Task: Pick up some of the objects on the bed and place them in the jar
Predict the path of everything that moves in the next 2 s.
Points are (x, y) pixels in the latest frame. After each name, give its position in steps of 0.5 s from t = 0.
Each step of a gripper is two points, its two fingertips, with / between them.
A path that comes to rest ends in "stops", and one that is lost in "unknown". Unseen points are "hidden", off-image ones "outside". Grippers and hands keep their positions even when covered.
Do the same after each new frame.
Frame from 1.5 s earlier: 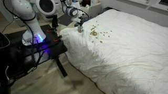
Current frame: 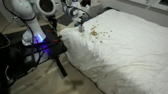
gripper: (82, 26)/(82, 26) (83, 23)/(83, 23) (87, 19)/(86, 19) (93, 19)/(90, 18) (90, 22)/(86, 20)

